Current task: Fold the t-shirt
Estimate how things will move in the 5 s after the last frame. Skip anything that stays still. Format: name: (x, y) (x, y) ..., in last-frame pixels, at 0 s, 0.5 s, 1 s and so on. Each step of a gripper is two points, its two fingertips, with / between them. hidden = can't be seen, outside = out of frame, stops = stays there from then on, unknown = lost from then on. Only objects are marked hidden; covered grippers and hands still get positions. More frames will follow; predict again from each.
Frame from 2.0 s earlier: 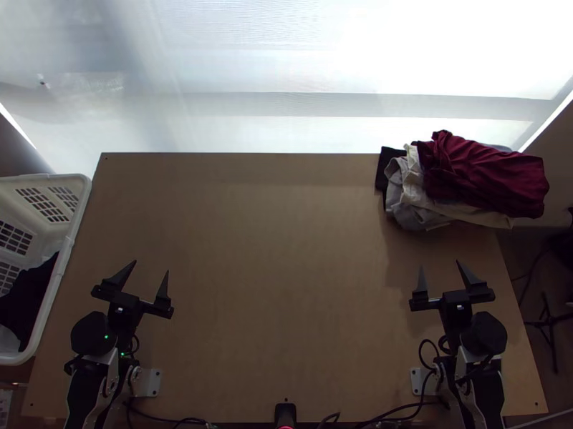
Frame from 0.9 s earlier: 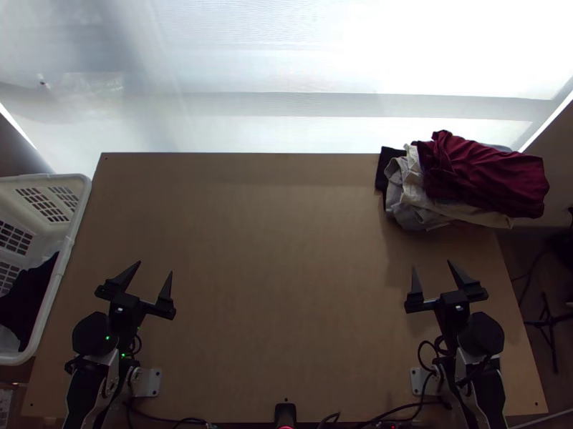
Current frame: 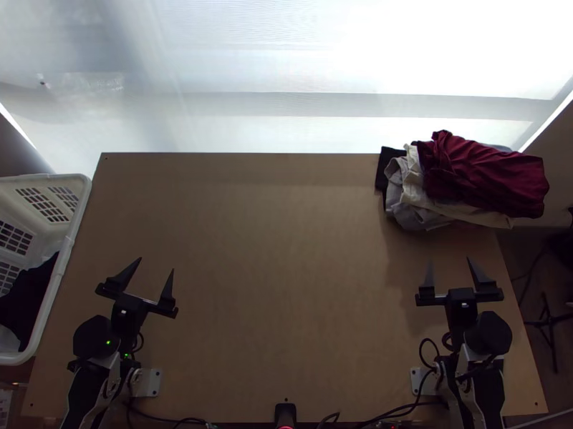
black t-shirt: (21, 295) (21, 295) (21, 295) (21, 295) (21, 295) (21, 295) (21, 295) (21, 295) (29, 279) (26, 184) (111, 195)
robot's left gripper: (144, 258)/(177, 271) (46, 212)/(99, 217) outside/(16, 198) outside/(23, 234) (4, 270)/(32, 258) (20, 293)/(46, 282) (33, 299)/(57, 288) (54, 291)/(59, 289) (44, 267)/(44, 267) outside (204, 143)/(205, 143)
robot's right gripper: (426, 261)/(466, 256) (467, 213)/(517, 209) (505, 174)/(564, 172) (506, 165)/(566, 163) (503, 160)/(562, 158) (501, 161)/(560, 158) (500, 160)/(560, 155) (500, 154)/(562, 149) (500, 152)/(562, 146) (501, 149)/(563, 144) (518, 197)/outside

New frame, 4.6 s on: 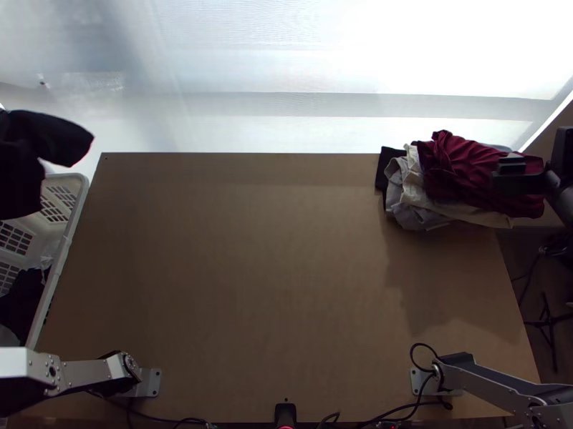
black t-shirt: (25, 161) (132, 204) (240, 247) (347, 290) (347, 290) (347, 290) (347, 290) (339, 285) (341, 263) (355, 232) (357, 226)
robot's left gripper: (4, 123)/(5, 123) (247, 170)/(247, 170) (309, 241)/(325, 276) (266, 241)/(282, 274) (231, 248)/(245, 274) (209, 243)/(226, 265) (197, 244)/(215, 266) (189, 247)/(208, 269) (182, 245)/(203, 268) (181, 248)/(203, 271) (190, 248)/(210, 273)
robot's right gripper: (503, 153)/(565, 148) (522, 210)/outside (514, 251)/(571, 256) (490, 266)/(542, 268) (426, 297)/(464, 290) (393, 330)/(422, 321) (382, 336)/(406, 328) (381, 322)/(382, 321) (353, 248)/(353, 247) (384, 141)/(385, 140) (391, 199)/(424, 187)

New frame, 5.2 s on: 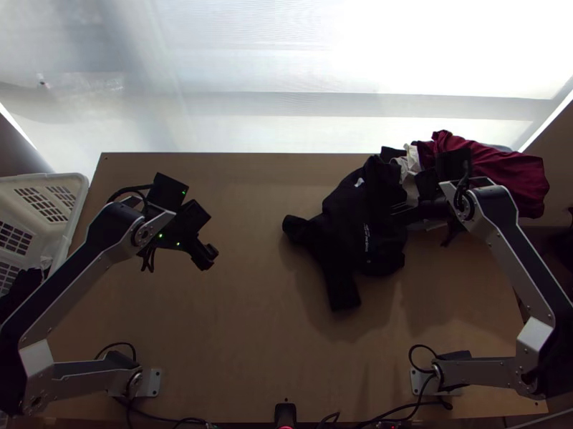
black t-shirt: (356, 227) (356, 227) (356, 227) (356, 227) (356, 227) (340, 223) (311, 228) (282, 233) (252, 238) (254, 240) (256, 241)
robot's left gripper: (197, 233)/(217, 257) (241, 217)/(257, 242) (268, 223)/(282, 248) (284, 225)/(296, 249) (296, 232)/(298, 234) (268, 212)/(268, 212) (195, 192)/(195, 192) (161, 193)/(161, 193) (119, 165)/(137, 178) (119, 178)/(146, 197) (133, 211)/(157, 232)
robot's right gripper: (393, 212)/(426, 201) (386, 252)/(415, 239) (383, 266)/(410, 252) (380, 262)/(404, 250) (381, 257)/(394, 251) (385, 248)/(385, 248) (385, 252)/(385, 252) (367, 274)/(387, 261) (380, 272)/(403, 261) (363, 266)/(384, 254) (349, 268)/(360, 263)

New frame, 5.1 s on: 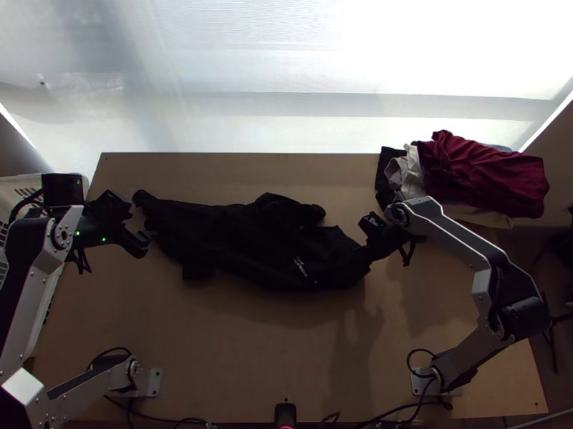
black t-shirt: (256, 241) (256, 241) (256, 241) (255, 241) (256, 235) (254, 232) (256, 241) (257, 250) (258, 248) (258, 231) (258, 222)
robot's left gripper: (134, 216)/(158, 237) (175, 268)/(193, 294) (183, 260)/(203, 282) (197, 273)/(199, 275) (150, 240)/(150, 240) (73, 226)/(73, 226) (23, 255)/(23, 255) (30, 233)/(30, 233) (94, 178)/(94, 178) (126, 154)/(126, 154) (147, 168)/(147, 168)
robot's right gripper: (347, 269)/(358, 264) (346, 268)/(353, 265) (345, 267)/(347, 266) (346, 265)/(346, 265) (370, 245)/(371, 245) (399, 232)/(400, 232) (459, 237)/(460, 236) (490, 221)/(491, 221) (383, 173)/(384, 172) (360, 146)/(361, 145) (345, 150)/(346, 150)

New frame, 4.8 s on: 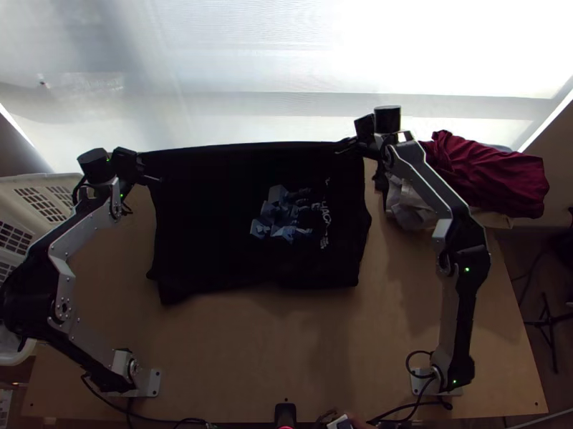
black t-shirt: (258, 220) (258, 226) (259, 233) (260, 240) (261, 242) stops
robot's left gripper: (140, 159)/(140, 159) (149, 176)/(149, 176) (168, 208)/(168, 208) (177, 239)/(177, 239) (167, 234)/(167, 234) (160, 230)/(172, 241) (158, 231)/(179, 254) (177, 283)/(190, 312) (177, 281)/(188, 309) (177, 277)/(186, 303) (179, 281)/(179, 282)
robot's right gripper: (348, 140)/(349, 140) (345, 159)/(345, 159) (345, 195)/(345, 195) (339, 223)/(339, 222) (349, 224)/(350, 224) (347, 234)/(359, 227) (341, 247)/(365, 232) (336, 299)/(355, 276) (341, 305)/(359, 280) (344, 306)/(360, 283) (344, 294)/(350, 285)

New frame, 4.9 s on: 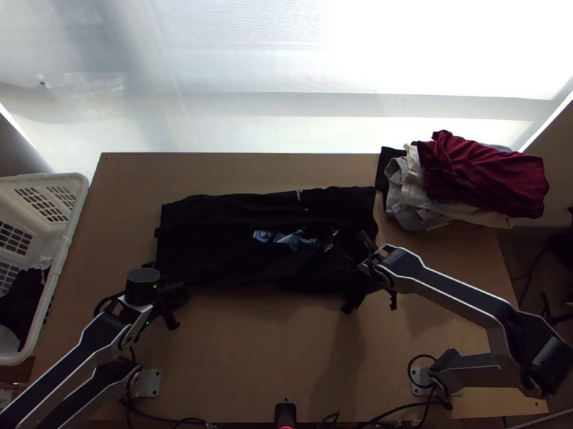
black t-shirt: (263, 242) (265, 253) (266, 263) (267, 266) (267, 260) (267, 256) stops
robot's left gripper: (179, 280)/(182, 287) (170, 275)/(170, 275) (159, 300)/(159, 300) (161, 289)/(161, 289) (175, 270)/(175, 270) (177, 259)/(177, 259) (158, 226)/(174, 252) (146, 233)/(164, 259) (153, 239)/(169, 263) (143, 255)/(157, 275) (123, 219)/(145, 244)
robot's right gripper: (344, 298)/(353, 284) (351, 286)/(352, 285) (375, 311)/(375, 310) (375, 295)/(375, 294) (368, 263)/(368, 262) (367, 255)/(368, 255) (360, 258)/(379, 240) (372, 252)/(393, 232) (375, 245)/(398, 225) (369, 245)/(392, 224) (355, 254)/(371, 236)

